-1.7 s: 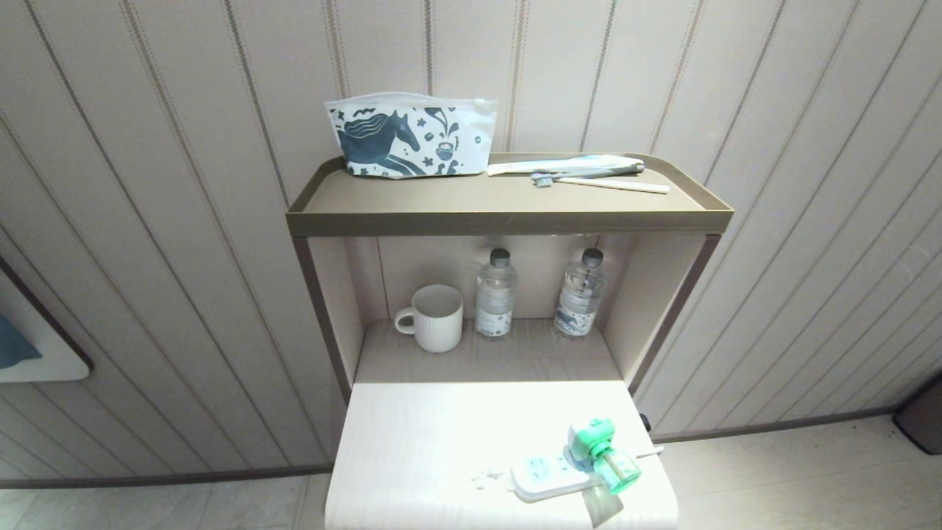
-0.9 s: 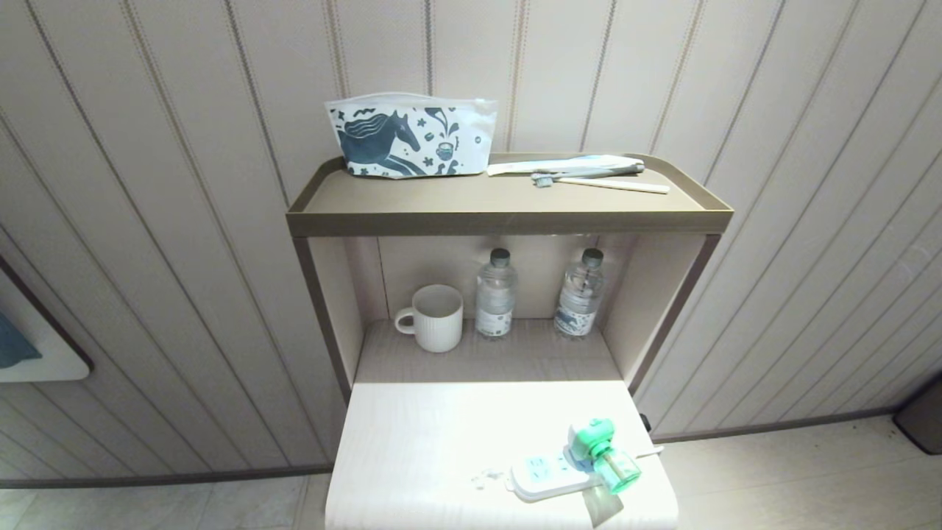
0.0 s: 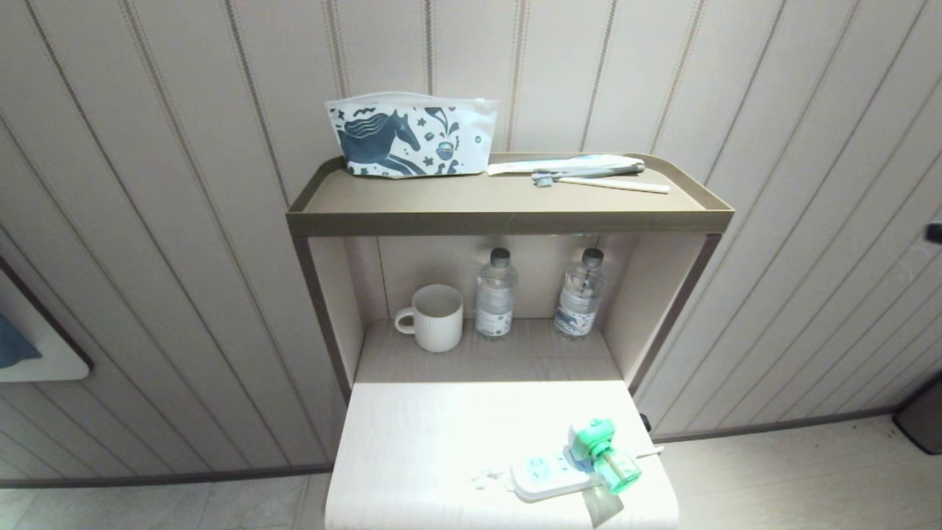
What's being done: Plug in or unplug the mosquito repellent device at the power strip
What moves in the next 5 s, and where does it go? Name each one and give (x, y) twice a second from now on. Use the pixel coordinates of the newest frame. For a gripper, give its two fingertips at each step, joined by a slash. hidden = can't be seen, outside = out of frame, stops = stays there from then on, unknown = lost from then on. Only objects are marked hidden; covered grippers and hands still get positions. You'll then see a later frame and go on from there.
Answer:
robot's right gripper: (907, 230)/(909, 230) (686, 327)/(690, 325) (636, 389)/(658, 373) (598, 451)/(645, 409) (591, 470)/(636, 421) (570, 472)/(609, 420) (573, 470)/(610, 416) (570, 474)/(616, 425) (561, 471)/(609, 425) (572, 464)/(600, 437) (575, 466)/(601, 440)

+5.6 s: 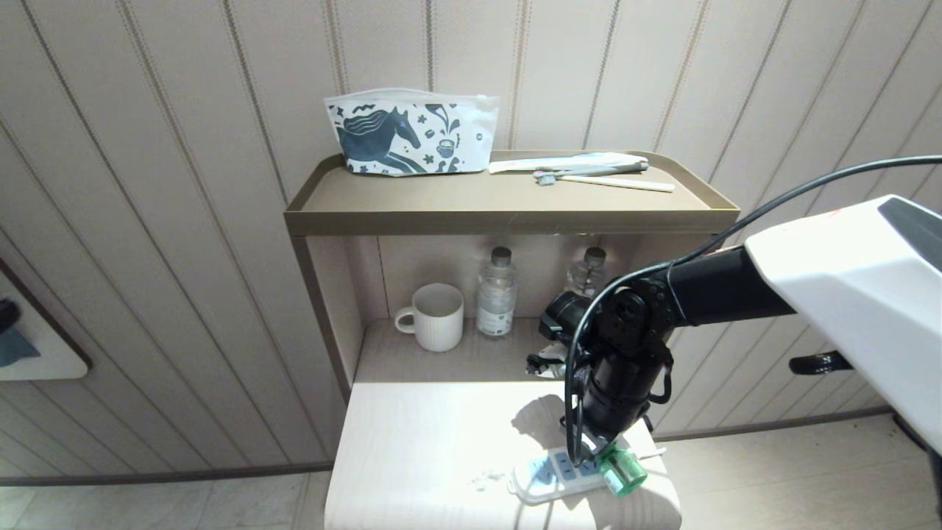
green mosquito repellent device: (609, 455) (606, 449) (604, 444) (601, 441) (600, 441) (601, 442) (600, 451) (596, 450) (595, 444) (606, 436) (631, 429)
robot's left gripper: (18, 307)/(20, 307) (329, 378)/(330, 379) (438, 428)/(439, 430) (510, 456)/(511, 458) (536, 474)/(537, 475) (535, 472)/(536, 473) (534, 475)/(536, 476) (536, 488)/(538, 489) (536, 495)/(537, 496) (536, 492)/(538, 493) (527, 401)/(528, 402)
robot's right gripper: (575, 464)/(601, 439) (572, 455)/(599, 431) (571, 450)/(598, 426) (568, 449)/(595, 424) (568, 448)/(595, 424) (568, 450)/(594, 426) (568, 458)/(595, 434) (563, 459)/(589, 434) (563, 452)/(589, 425) (570, 443)/(596, 414) (589, 429)/(618, 400)

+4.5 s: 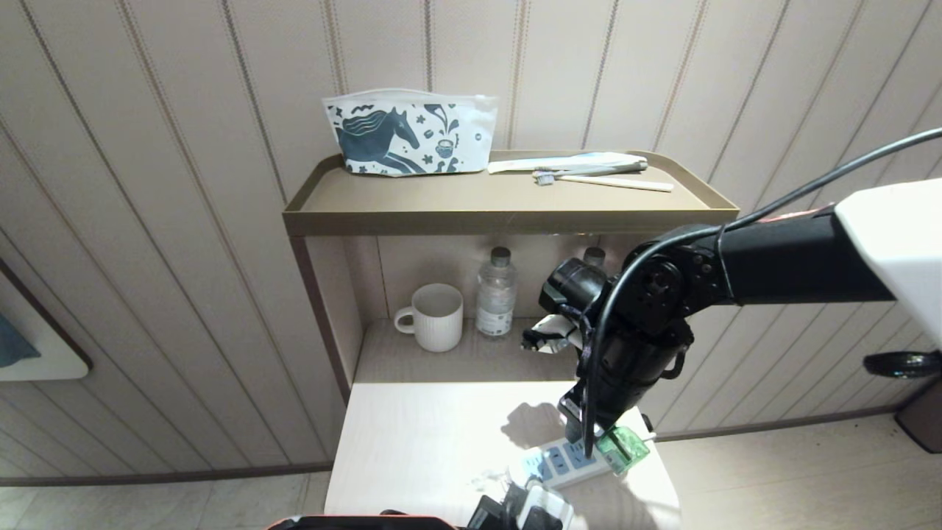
green mosquito repellent device: (606, 436) (633, 429) (675, 441) (696, 448) (697, 441) (708, 435) (702, 412) (681, 382) (666, 366) (656, 360) (656, 364)
robot's left gripper: (537, 490)/(538, 491) (525, 396)/(527, 397) (394, 283)/(396, 284) outside outside outside outside outside stops
robot's right gripper: (571, 441)/(597, 413) (591, 429)/(619, 400) (622, 435)/(651, 402) (646, 440)/(676, 405) (647, 432)/(679, 400) (653, 419)/(687, 388) (646, 408)/(681, 379) (629, 372)/(667, 350) (614, 342)/(650, 315) (605, 349)/(639, 321) (604, 353)/(639, 324)

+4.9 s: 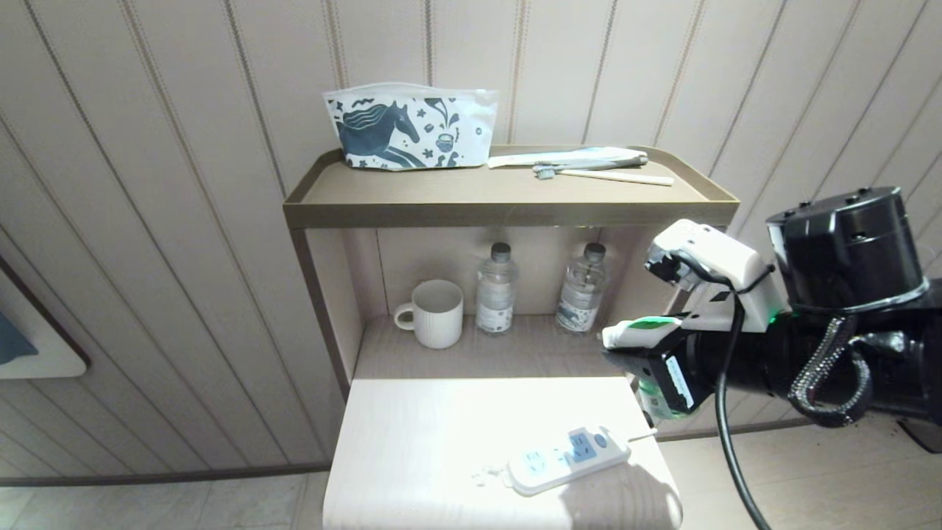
green mosquito repellent device: (655, 365) (661, 361) (669, 356) (682, 348) (771, 373) (817, 368) (789, 339) (751, 315) (720, 285) (689, 273) (658, 263)
white power strip: (568, 459) (579, 433) (591, 405) (606, 375) stops
robot's right gripper: (603, 353)/(638, 325) (606, 349)/(641, 320) (611, 345)/(647, 314) (624, 333)/(661, 302) (741, 360)/(786, 332) (765, 315)/(818, 308) (736, 304)/(788, 299) (707, 283)/(759, 279) (684, 258)/(734, 255) (651, 244)/(697, 240) (626, 236)/(670, 230)

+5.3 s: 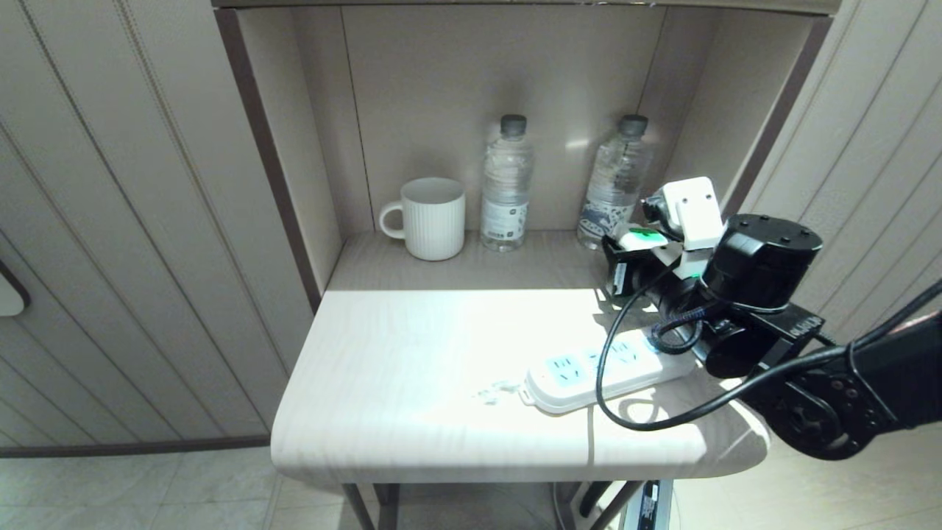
robot's right gripper: (603, 237)/(646, 231) (593, 244)/(637, 237) (584, 243)/(649, 232) (592, 230)/(674, 214) (672, 247)/(737, 229) (906, 361)/(910, 361) outside outside outside outside outside

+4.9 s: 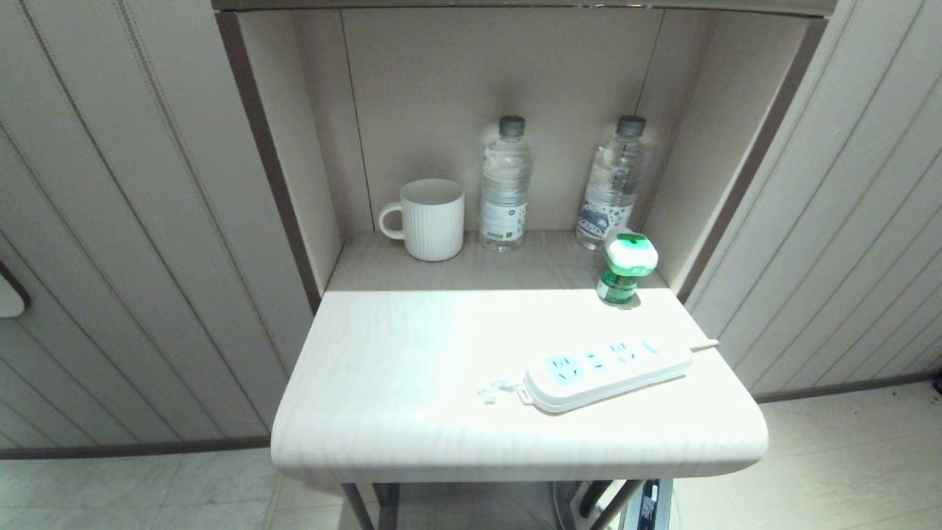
robot's right gripper: outside outside outside outside (751, 281)/(754, 281) (658, 273)/(706, 270) (635, 257)/(724, 244) (624, 253)/(712, 244) (601, 253)/(687, 247) (601, 255)/(684, 249) (592, 254)/(672, 248)

